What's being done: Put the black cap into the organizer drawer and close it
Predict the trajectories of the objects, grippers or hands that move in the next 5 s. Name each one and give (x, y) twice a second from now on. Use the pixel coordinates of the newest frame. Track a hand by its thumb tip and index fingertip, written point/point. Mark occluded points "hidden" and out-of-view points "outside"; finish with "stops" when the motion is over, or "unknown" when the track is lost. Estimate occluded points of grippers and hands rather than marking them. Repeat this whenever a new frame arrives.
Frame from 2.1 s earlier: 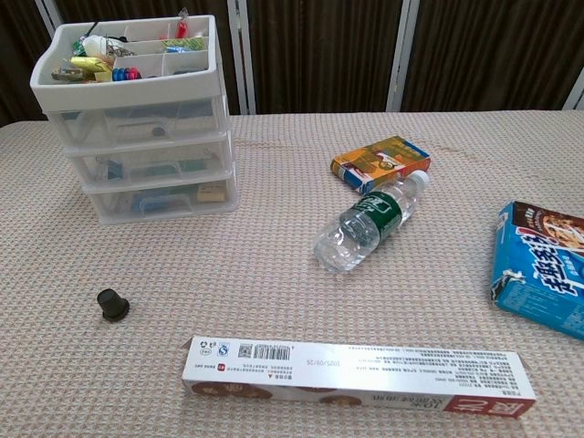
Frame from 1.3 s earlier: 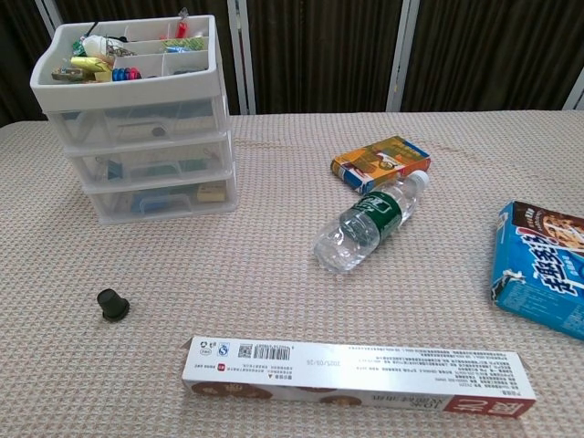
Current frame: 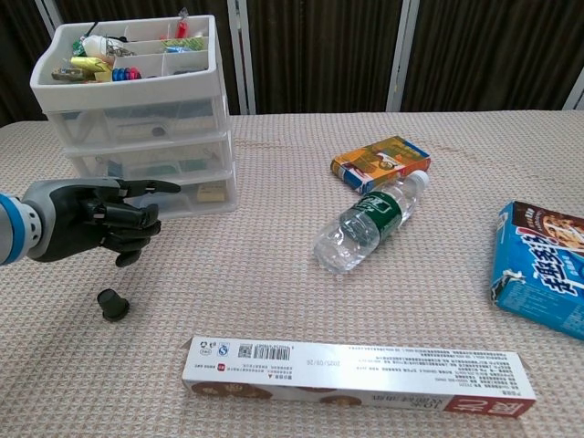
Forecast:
clear plastic drawer: (153, 149) (153, 149) (153, 149) (154, 148) (155, 151) (155, 157) (154, 169) (154, 172) (154, 172) (154, 172) (157, 185)
five-fingered robot hand: (154, 206)/(180, 189) (142, 197)/(162, 177) (146, 192)/(164, 174) (162, 190)/(178, 176) (168, 193)/(185, 178) (164, 202)/(187, 185) (150, 213)/(186, 196) (99, 188)/(153, 170) (59, 172)/(106, 158) (70, 200)/(115, 188) (65, 211)/(117, 203)

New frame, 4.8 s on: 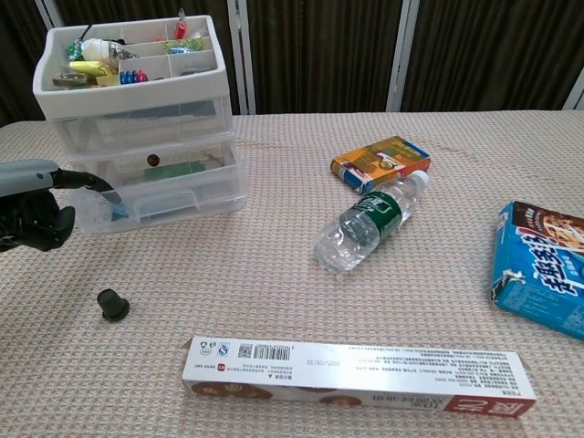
black cap: (113, 306) (113, 306) (113, 306) (113, 306) (113, 306) (113, 306) (113, 306) (113, 306) (116, 306) (121, 275) (136, 204)
five-fingered robot hand: (70, 209)/(120, 202) (53, 215)/(110, 205) (29, 261)/(101, 152) (4, 311)/(106, 217) (51, 317)/(119, 265) (55, 318)/(112, 279) (80, 306)/(121, 282) (90, 306)/(126, 287) (102, 307)/(125, 296) (109, 277)/(130, 266) (124, 207)/(146, 195)

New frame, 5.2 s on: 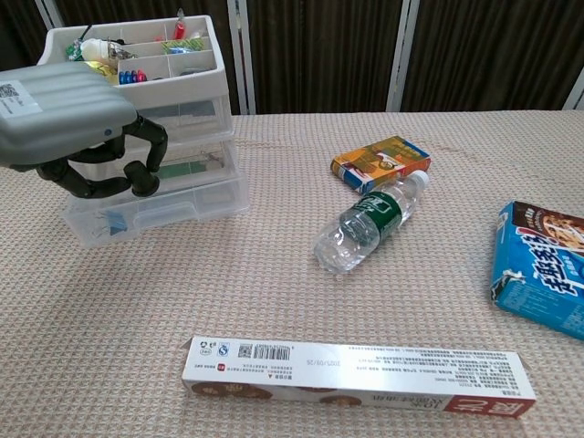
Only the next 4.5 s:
black cap: (141, 179) (131, 180) (140, 211) (140, 211) (139, 205) (137, 189) (136, 170) (129, 163) stops
clear plastic drawer: (157, 193) (157, 193) (157, 193) (157, 193) (156, 187) (153, 173) (152, 154) (145, 149) stops
five-fingered robot hand: (130, 183)/(151, 170) (106, 175)/(151, 137) (102, 193)/(158, 150) (93, 249)/(160, 224) (84, 284)/(157, 269) (79, 266)/(146, 249) (67, 242)/(130, 224) (47, 232)/(109, 212) (37, 223)/(100, 194) outside

